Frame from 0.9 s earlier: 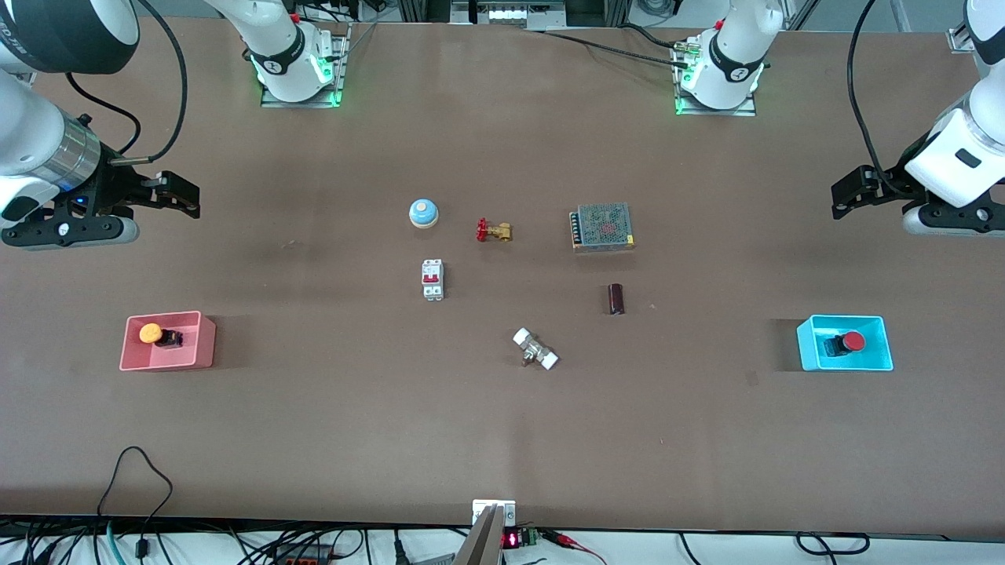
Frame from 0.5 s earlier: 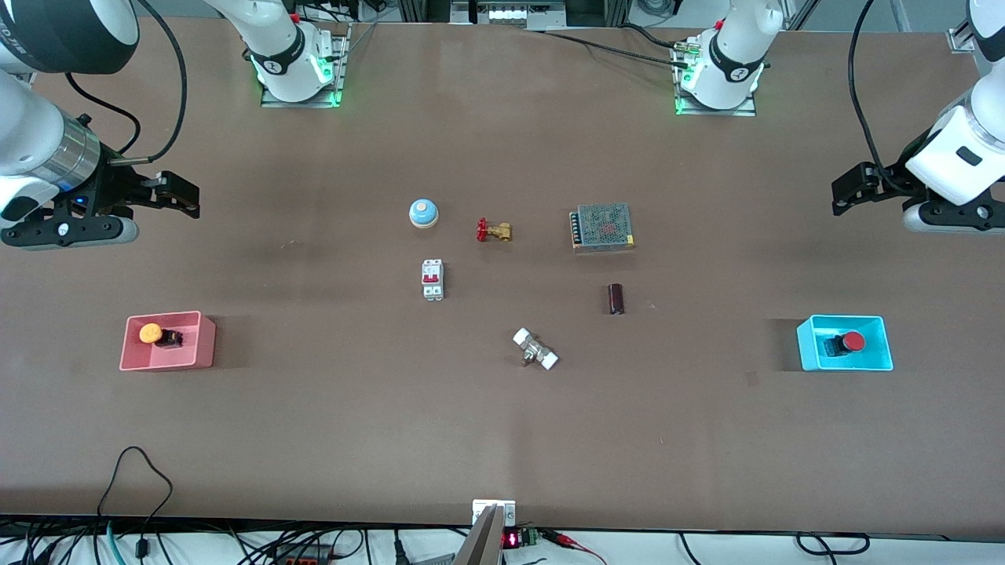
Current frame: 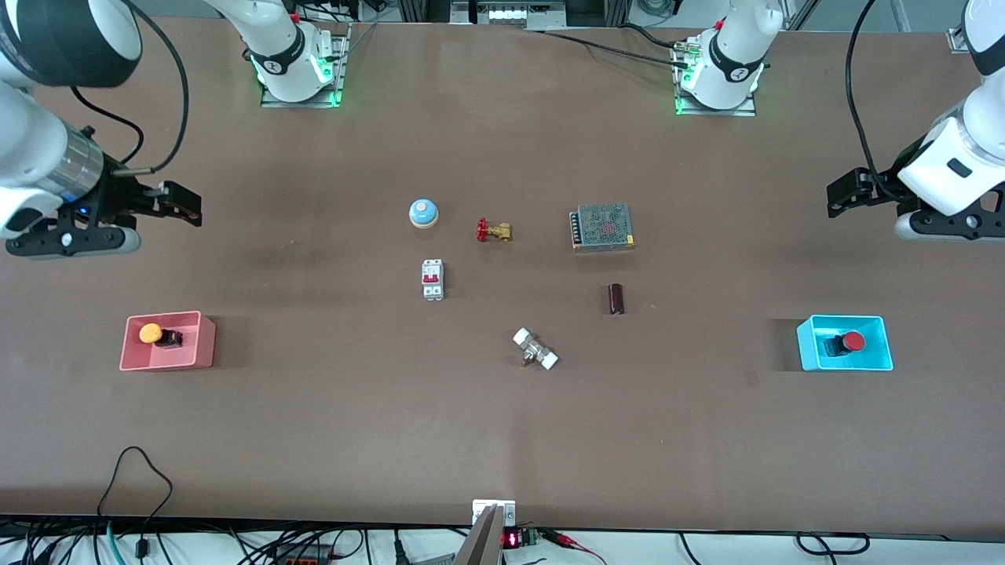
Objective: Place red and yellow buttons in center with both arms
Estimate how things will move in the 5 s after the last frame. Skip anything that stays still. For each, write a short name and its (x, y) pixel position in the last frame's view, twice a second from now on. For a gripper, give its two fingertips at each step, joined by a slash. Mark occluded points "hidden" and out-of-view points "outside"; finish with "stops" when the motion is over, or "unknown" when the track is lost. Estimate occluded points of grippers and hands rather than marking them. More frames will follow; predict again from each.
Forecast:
yellow push button: (160, 336) (160, 336) (160, 336) (160, 336) (160, 336) (160, 336) (160, 336) (160, 336) (160, 336) (152, 327) (208, 303)
robot's left gripper: (832, 212)/(895, 214) (831, 211)/(895, 213) (837, 216)/(899, 216) (837, 216)/(899, 216) (836, 216)/(897, 216) (863, 284)/(919, 283) (869, 338)/(921, 340) (842, 336)/(889, 338) (830, 345)/(872, 347) (836, 347)/(854, 348) (855, 348)/(872, 350)
robot's right gripper: (136, 226)/(196, 221) (162, 266)/(216, 262) (157, 314)/(206, 313) (132, 338)/(182, 333) (122, 354)/(171, 344) (122, 349)/(170, 338) (128, 343)/(174, 333) (137, 342)/(172, 334) (146, 341)/(167, 335) (145, 337)/(165, 331) (150, 292)/(173, 286)

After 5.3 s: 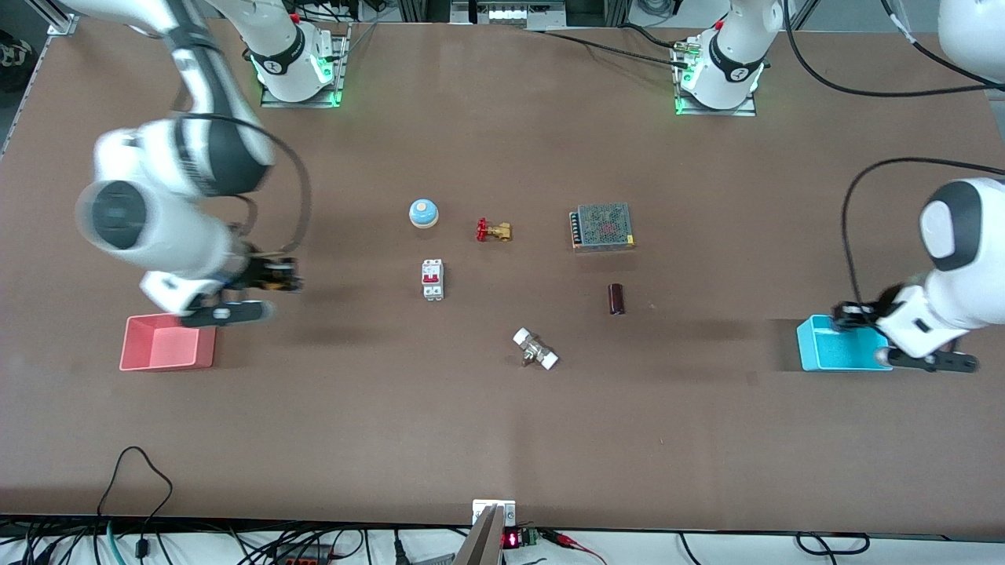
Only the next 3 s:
yellow push button: (279, 278) (308, 286) (336, 294) (363, 301) stops
red push button: (854, 315) (800, 301) (746, 286) (694, 272) stops
robot's left gripper: (841, 322)/(859, 324) (727, 288)/(743, 288) (689, 273)/(704, 273) (681, 274)/(712, 273) (704, 283)/(748, 283) (764, 269)/(820, 271) (847, 253)/(911, 262)
robot's right gripper: (262, 285)/(284, 282) (340, 303)/(360, 301) (346, 304)/(365, 303) (343, 305)/(367, 303) (319, 313)/(362, 310) (226, 287)/(278, 282) (134, 235)/(193, 233)

